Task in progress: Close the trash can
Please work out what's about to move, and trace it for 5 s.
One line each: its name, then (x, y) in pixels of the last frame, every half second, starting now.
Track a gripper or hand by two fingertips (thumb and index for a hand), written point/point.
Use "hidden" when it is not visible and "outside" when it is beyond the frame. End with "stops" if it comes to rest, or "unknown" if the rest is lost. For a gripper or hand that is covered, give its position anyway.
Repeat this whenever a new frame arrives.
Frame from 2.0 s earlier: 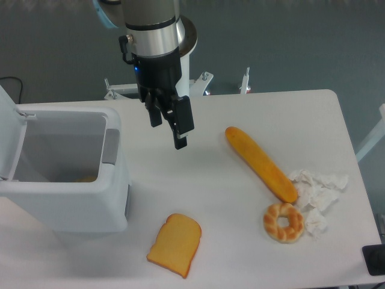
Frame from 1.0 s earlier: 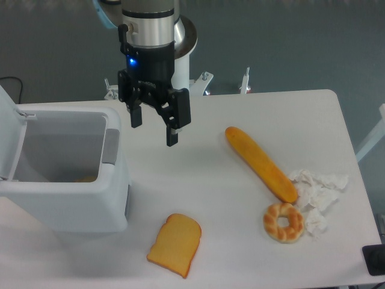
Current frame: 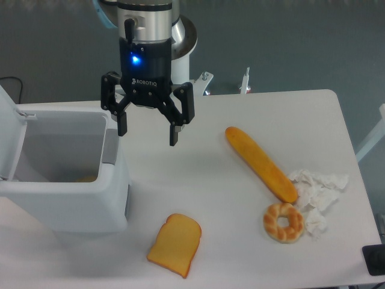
gripper: (172, 142)/(125, 134) (144, 128)/(91, 120) (83, 116)/(26, 98) (15, 95)/outside outside outside outside outside outside outside outside

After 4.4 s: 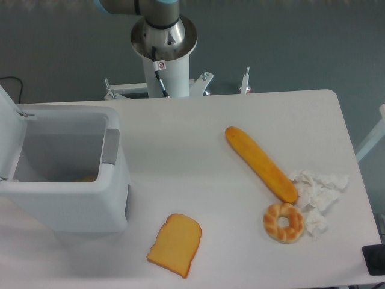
white trash can lid: (7, 134) (7, 131) (8, 124) (16, 125) (29, 132) (36, 136) (40, 139) (44, 142) (47, 143) (50, 144) (51, 145)
gripper: outside outside outside outside (12, 127)/outside (32, 136)/outside (44, 140)/outside (56, 145)/(12, 119) (65, 147)/(21, 121) (77, 147)/(33, 124) (80, 147)/(37, 125)

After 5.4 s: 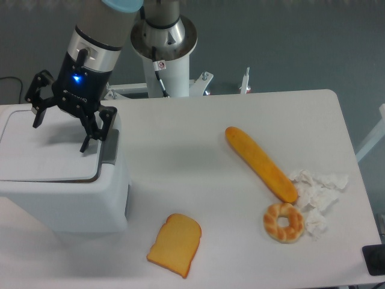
white trash can lid: (51, 145) (52, 146) (52, 146) (52, 146) (52, 146) (52, 146) (52, 146) (52, 146) (52, 146) (52, 146) (7, 128)
human hand: outside outside outside outside outside outside outside outside outside (55, 223)/(78, 189) (59, 190)/(79, 146)
gripper: (82, 148)/(38, 126) (83, 149)/(40, 127) (87, 149)/(44, 128) (88, 150)/(45, 129) (88, 151)/(45, 131) (91, 151)/(48, 132) (91, 151)/(48, 131) (92, 150)/(48, 129) (141, 149)/(95, 132) (211, 143)/(167, 130) (278, 126)/(238, 114)

